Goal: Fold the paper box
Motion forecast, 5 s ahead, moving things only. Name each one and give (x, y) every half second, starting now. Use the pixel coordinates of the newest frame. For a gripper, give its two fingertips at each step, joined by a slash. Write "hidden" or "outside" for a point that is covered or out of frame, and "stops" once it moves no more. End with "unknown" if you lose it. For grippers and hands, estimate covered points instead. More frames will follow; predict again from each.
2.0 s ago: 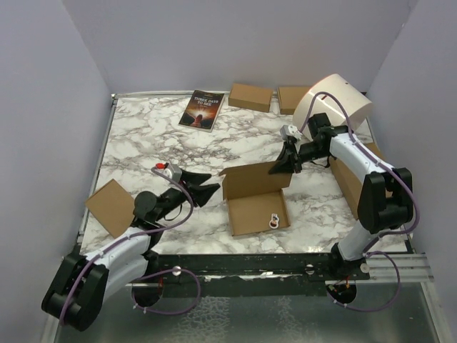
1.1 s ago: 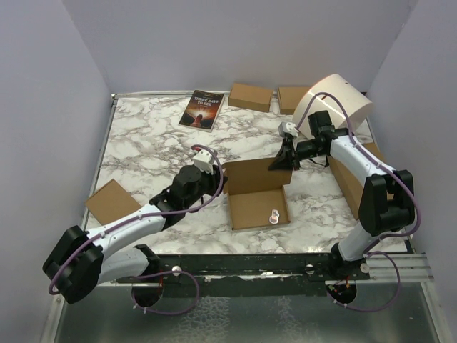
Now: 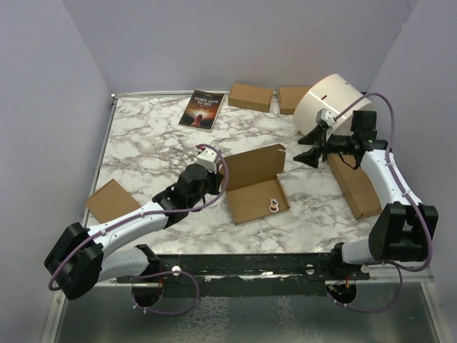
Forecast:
brown cardboard box with lid: (255, 184) (255, 184) (254, 183) (252, 179) (249, 178) (252, 170) (251, 168) (246, 160) (246, 163) (246, 167) (247, 171)
robot's left gripper: (222, 175)/(222, 175) (222, 175)/(222, 175) (222, 175)/(222, 175) (221, 171)/(221, 171) (220, 168)/(220, 168) (221, 161)/(221, 161) (223, 156)/(223, 156) (219, 145)/(219, 145) (218, 152)/(218, 152) (219, 157)/(219, 157) (221, 162)/(221, 162)
robot's right gripper: (294, 157)/(298, 142) (283, 164)/(288, 150) (280, 157)/(281, 156) (277, 155)/(278, 153) (273, 157)/(274, 156) (273, 149)/(275, 148) (275, 151)/(276, 151) (269, 141)/(270, 140) (268, 146)/(270, 145) (270, 151)/(271, 151) (271, 156)/(272, 156)

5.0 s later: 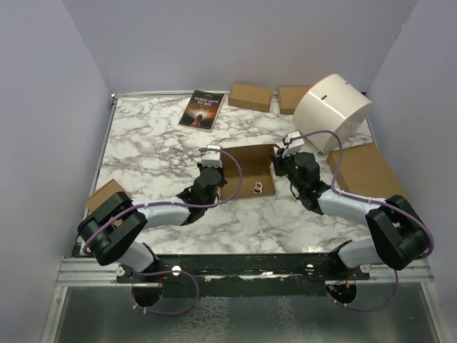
brown cardboard box with lid: (247, 171) (248, 176) (248, 180) (246, 181) (241, 177) (237, 165) (239, 167) (241, 170) (243, 170) stops
robot's left gripper: (221, 162)/(221, 162) (223, 172)/(223, 172) (223, 179)/(223, 179) (220, 179)/(220, 179) (215, 175)/(215, 175) (211, 167)/(211, 167) (213, 168)/(213, 168) (217, 173)/(217, 173) stops
robot's right gripper: (271, 156)/(273, 156) (272, 163)/(274, 163) (272, 168)/(273, 167) (266, 169)/(268, 169) (261, 163)/(262, 163) (252, 148)/(253, 147) (254, 155)/(255, 154) (257, 167)/(259, 166) (274, 167)/(279, 161) (274, 185)/(271, 157) (254, 173)/(252, 155)

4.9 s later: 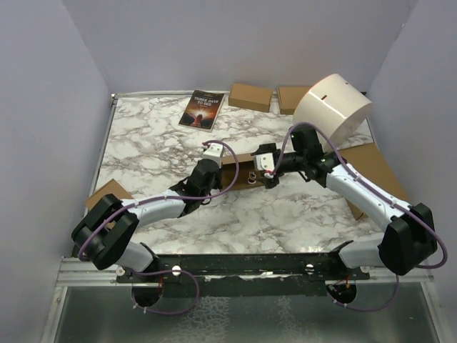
robot's left gripper: (220, 172)/(220, 172) (221, 172)/(221, 172) (220, 175)/(225, 176) (218, 178)/(229, 182) (235, 179)/(238, 179) (236, 176)/(239, 176) (231, 167)/(238, 168) (215, 179)/(225, 177) (220, 177)/(227, 174) (226, 178)/(231, 175) (229, 178)/(232, 176)
robot's right gripper: (255, 177)/(252, 154) (252, 166)/(251, 160) (254, 164)/(254, 163) (257, 174)/(257, 172) (261, 193)/(259, 184) (258, 188)/(257, 173) (268, 169)/(271, 163) (274, 166)/(279, 160) (274, 167)/(279, 162) (274, 170)/(279, 166) (274, 171)/(278, 168)

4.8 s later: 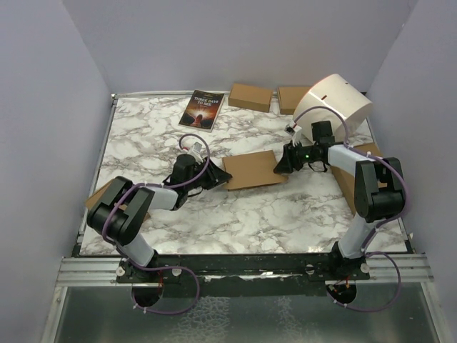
brown cardboard box with lid: (253, 170) (253, 171) (253, 171) (253, 171) (253, 172) (254, 173) (254, 173) (254, 173) (254, 173) (249, 176) (237, 186)
robot's left gripper: (228, 178)/(231, 176) (230, 179)/(232, 177) (229, 180)/(232, 178) (226, 180)/(229, 178) (224, 178)/(228, 177) (225, 182)/(229, 181) (222, 180)/(228, 179) (200, 176)/(217, 175) (213, 188)/(225, 183) (210, 186)/(223, 181) (195, 188)/(210, 183)
robot's right gripper: (274, 170)/(278, 168) (275, 171)/(278, 168) (275, 171)/(279, 168) (277, 167)/(282, 162) (275, 170)/(276, 169) (274, 175)/(275, 174) (274, 168)/(277, 163) (278, 169)/(285, 166) (278, 171)/(283, 171) (272, 174)/(274, 174) (261, 176)/(265, 174)

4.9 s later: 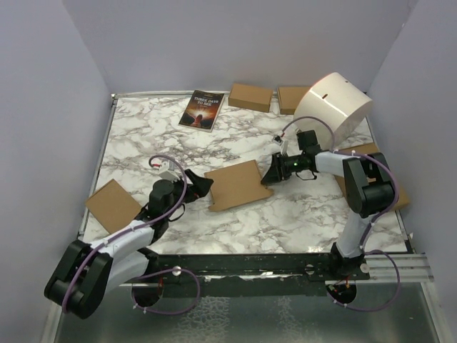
brown cardboard box with lid: (237, 186) (237, 186) (237, 186) (238, 186) (241, 185) (243, 185) (243, 184) (242, 180) (237, 172) (236, 168) (238, 166)
robot's left gripper: (197, 185)/(212, 180) (195, 193)/(210, 188) (197, 195)/(212, 190) (201, 195)/(214, 188) (210, 194)/(222, 186) (219, 191)/(227, 184) (223, 185)/(226, 182) (221, 181)/(225, 177) (218, 171)/(221, 165) (221, 171)/(223, 164) (222, 170)/(223, 163)
robot's right gripper: (262, 181)/(265, 180) (258, 167)/(262, 164) (259, 173)/(261, 172) (262, 173)/(263, 173) (266, 172)/(267, 172) (266, 172)/(267, 172) (267, 172)/(269, 171) (268, 164)/(272, 158) (255, 194)/(251, 164) (244, 188)/(244, 165) (242, 175)/(243, 166)

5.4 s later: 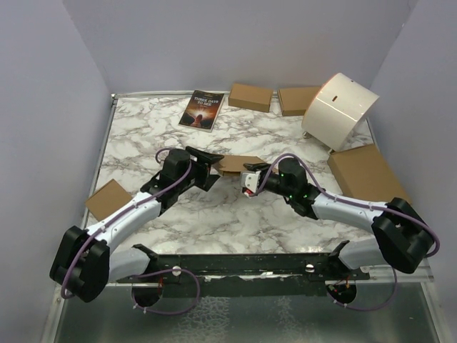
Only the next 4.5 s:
brown cardboard box with lid: (241, 166) (252, 150) (254, 148) (251, 155) (249, 161) (249, 163) (246, 168) (243, 174) (245, 178) (246, 181)
robot's left gripper: (219, 174)/(222, 156) (198, 176)/(209, 165) (207, 168)/(220, 177) (216, 160)/(224, 173) (235, 165)/(239, 173) (238, 168)/(239, 171) (234, 169)/(235, 173) (230, 178)/(231, 183) (235, 180)/(237, 186) (236, 183)/(238, 189)
robot's right gripper: (242, 173)/(244, 164) (253, 154)/(256, 145) (253, 148)/(255, 142) (254, 150)/(254, 147) (256, 156)/(254, 154) (256, 158)/(255, 155) (264, 166)/(260, 150) (284, 138)/(283, 116) (285, 138)/(283, 113) (273, 146)/(272, 133)

